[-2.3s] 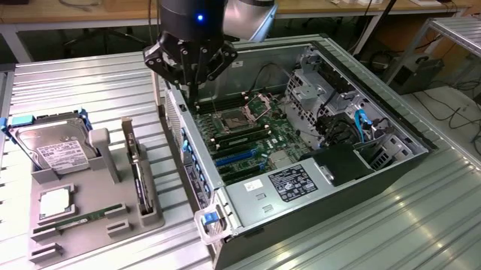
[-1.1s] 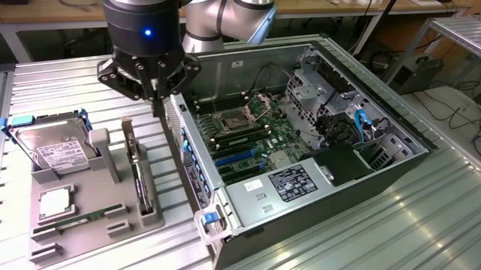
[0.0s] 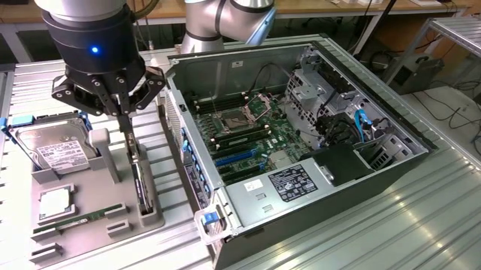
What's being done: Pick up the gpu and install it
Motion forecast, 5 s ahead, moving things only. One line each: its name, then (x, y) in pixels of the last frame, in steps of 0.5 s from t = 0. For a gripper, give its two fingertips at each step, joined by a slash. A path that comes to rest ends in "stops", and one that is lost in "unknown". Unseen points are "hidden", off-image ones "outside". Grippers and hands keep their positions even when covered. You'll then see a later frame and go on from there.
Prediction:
gripper: (128, 128)/(128, 129) (128, 129)/(127, 129) (128, 129)/(127, 129) (128, 129)/(127, 129) (136, 128)/(119, 131) (141, 133)/(118, 137) (142, 140)/(120, 144) (143, 146)/(121, 150) (143, 150)/(121, 155) (141, 155)/(120, 160) (142, 159)/(121, 164)

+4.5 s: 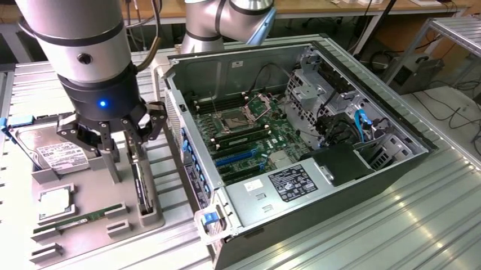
gripper: (141, 155)/(120, 160) (142, 159)/(121, 164) (143, 162)/(122, 167) (144, 163)/(124, 167) (145, 165)/(125, 169) (145, 167)/(126, 172) (146, 169)/(127, 173) (146, 170)/(127, 175) stops

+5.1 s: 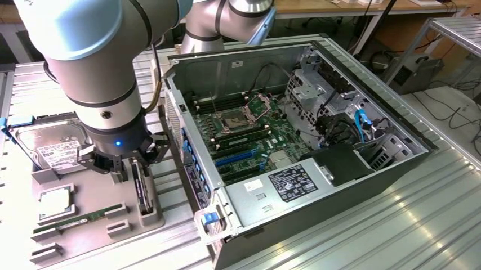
graphics card: (139, 173) (139, 173) (138, 173) (138, 173) (138, 173) (138, 173) (138, 173) (137, 171) (136, 169) (135, 166) (135, 164)
gripper: (147, 174)/(128, 178) (147, 174)/(128, 178) (143, 175)/(133, 178) (142, 175)/(133, 177) (142, 175)/(133, 178) (142, 175)/(132, 178) (142, 175)/(132, 178) (142, 174)/(133, 177) (143, 173)/(133, 176) (142, 170)/(132, 173) (141, 166)/(131, 169)

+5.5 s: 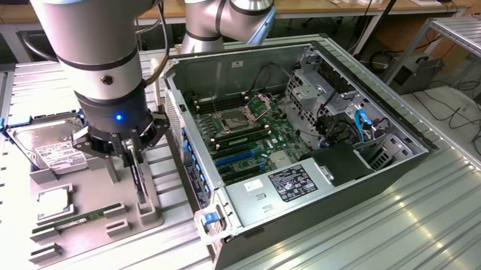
graphics card: (134, 161) (133, 156) (134, 146) (137, 136) (140, 126) (154, 115) (169, 103) (185, 99) (200, 95) (215, 93) (228, 92)
gripper: (140, 161)/(129, 164) (139, 155)/(129, 157) (140, 143)/(129, 146) (142, 132)/(131, 134) (147, 120)/(135, 123) (158, 107)/(146, 109) (174, 95)/(162, 97) (189, 90)/(178, 92) (205, 87)/(194, 89) (220, 86)/(210, 88) (234, 86)/(225, 88)

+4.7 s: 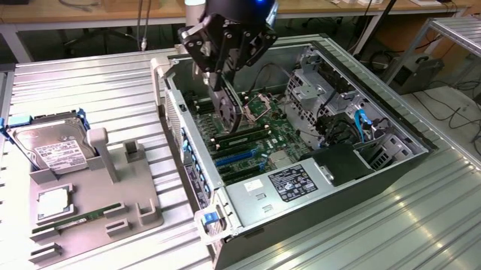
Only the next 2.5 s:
graphics card: (221, 92) (233, 92) (250, 92) (262, 93) (267, 93) (270, 92)
gripper: (226, 86)/(216, 88) (241, 87)/(232, 89) (255, 89)/(247, 90) (270, 91)/(262, 93) (276, 91)/(268, 92) (276, 91)/(268, 92)

